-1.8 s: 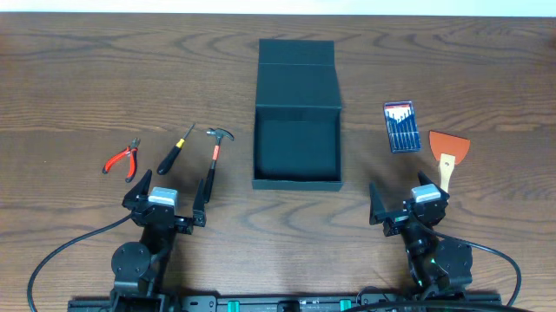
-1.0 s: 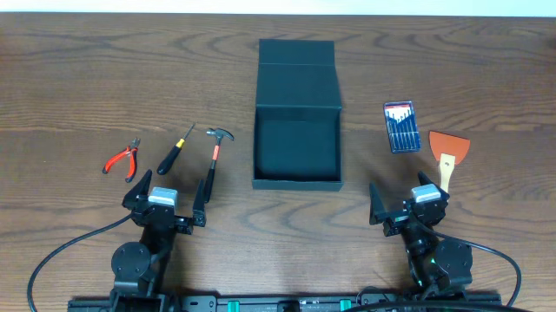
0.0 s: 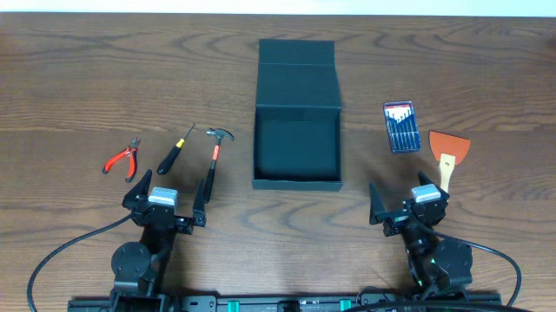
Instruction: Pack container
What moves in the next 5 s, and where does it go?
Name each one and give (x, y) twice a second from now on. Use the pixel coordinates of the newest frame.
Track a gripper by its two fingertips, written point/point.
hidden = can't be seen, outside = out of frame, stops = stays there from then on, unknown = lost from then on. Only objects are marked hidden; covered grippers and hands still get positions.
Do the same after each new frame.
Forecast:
robot's left gripper: (153, 173)/(200, 181) (154, 173)/(200, 181) (138, 171)/(186, 170) (89, 124)/(142, 114) (81, 130)/(129, 117) stops
robot's right gripper: (371, 184)/(417, 173) (371, 184)/(415, 174) (371, 185)/(412, 183) (410, 116)/(457, 118) (430, 145)/(468, 163) (443, 163)/(478, 181) (435, 166)/(469, 179) (435, 167)/(455, 175) (437, 170)/(452, 176) (443, 166)/(456, 171) (447, 158)/(466, 165)

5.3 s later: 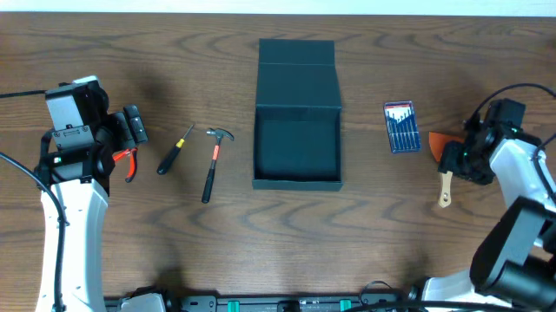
orange scraper with wooden handle: (447, 164) (449, 162) (450, 161) (449, 157) (434, 138) (370, 132) (306, 127) (285, 134) (293, 135) (296, 141) (296, 144)
robot's right gripper: (440, 166)/(463, 173) (436, 178)/(450, 182) (441, 176)/(448, 179) (440, 175)/(447, 178) (433, 144)/(440, 145) (354, 130)/(360, 127) (298, 133)/(302, 127) (302, 150)/(305, 144) (310, 147)/(313, 142) (304, 157)/(321, 124) (302, 123)/(334, 97)

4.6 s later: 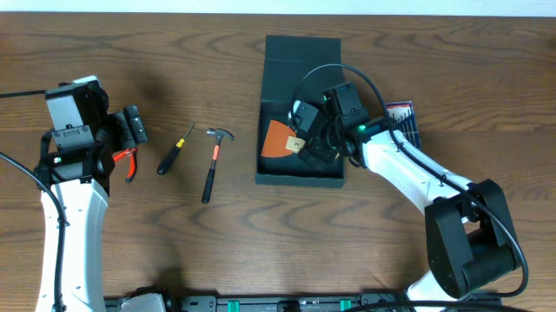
blue precision screwdriver set: (401, 127) (401, 127) (401, 127) (402, 127) (403, 126) (405, 127) (404, 116) (367, 105) (305, 119) (291, 145) (293, 149)
robot's right gripper: (299, 153)/(318, 119) (331, 108)/(366, 91) (392, 129)/(431, 137) (388, 138)/(425, 141) (390, 136)/(421, 136) (392, 135)/(419, 136) (394, 137)/(421, 137) (345, 107)/(377, 92) (308, 144)/(321, 116) (298, 167)/(302, 140) (301, 157)/(311, 122)

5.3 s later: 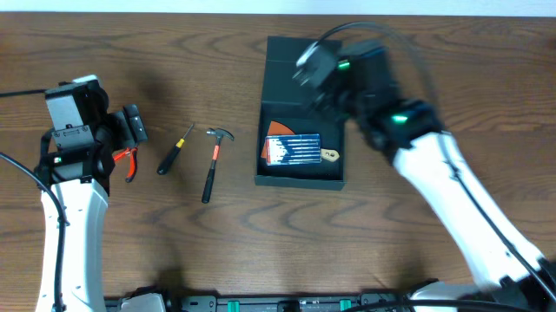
robot's left gripper: (82, 128)/(130, 115) (104, 124)/(148, 111) (144, 154)/(186, 147) (178, 152)/(214, 159) (194, 154)/(224, 161) (194, 163)/(217, 168) (208, 172)/(211, 172) (208, 169)/(209, 169) (203, 120)/(204, 120) (195, 128)/(216, 137) (202, 146)/(221, 153)
robot's right gripper: (312, 95)/(348, 61) (407, 89)/(451, 95) (401, 100)/(440, 110) (397, 105)/(434, 117) (396, 108)/(434, 120) stops

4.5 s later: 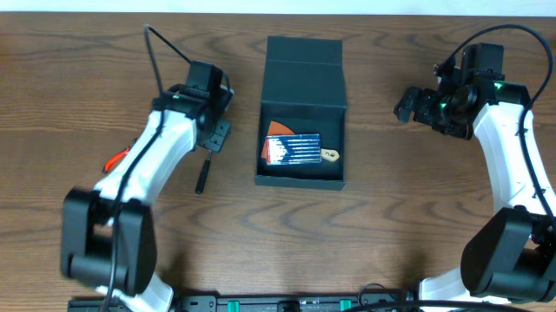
robot's left gripper: (196, 130)/(217, 140) (203, 147)/(221, 154) (217, 153)/(218, 153) (213, 146)/(214, 146) (225, 107)/(225, 108) (277, 138)/(277, 139) (292, 148)/(292, 148) (302, 141)/(302, 142) (315, 140)/(315, 141) (311, 139)/(312, 139) (300, 141)/(300, 142)

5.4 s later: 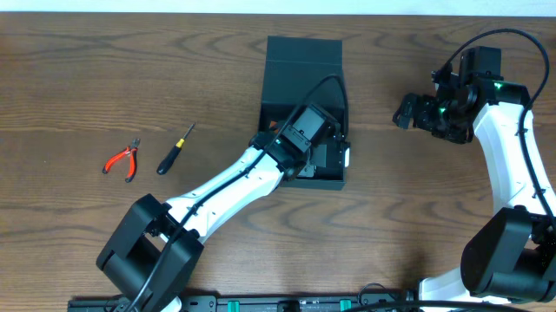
black and yellow screwdriver: (175, 151) (175, 151) hidden (175, 151) (175, 151) (175, 151) (175, 151) (175, 151) (174, 154) (169, 104) hidden
robot's left gripper: (306, 145)/(306, 146) (307, 141)/(306, 148) (278, 60)/(298, 87) (173, 63)/(209, 77) (115, 118)/(145, 117) (150, 151)/(170, 157) (162, 159)/(180, 167) (166, 157)/(179, 163) (171, 164)/(172, 165) (179, 92)/(180, 93) (273, 121)/(273, 123)

